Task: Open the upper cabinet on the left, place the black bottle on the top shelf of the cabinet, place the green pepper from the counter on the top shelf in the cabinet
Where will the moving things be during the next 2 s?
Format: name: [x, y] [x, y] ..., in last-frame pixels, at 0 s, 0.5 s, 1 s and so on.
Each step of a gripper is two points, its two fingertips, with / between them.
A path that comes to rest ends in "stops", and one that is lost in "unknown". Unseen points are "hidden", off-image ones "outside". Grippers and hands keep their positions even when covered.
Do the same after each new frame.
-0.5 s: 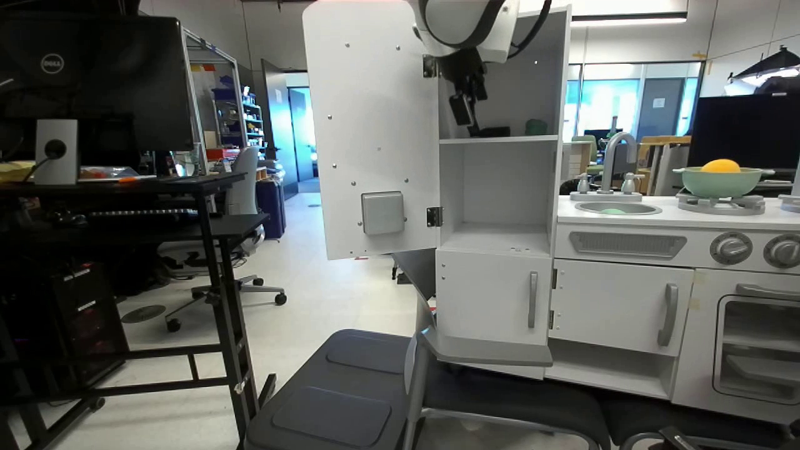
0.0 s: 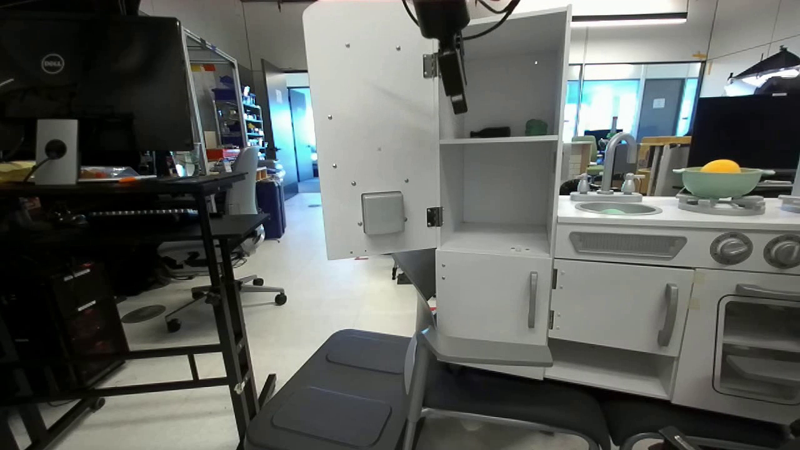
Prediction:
gripper: [462, 87]/[462, 111] [495, 58]/[492, 78] [573, 32]/[551, 47] outside outside

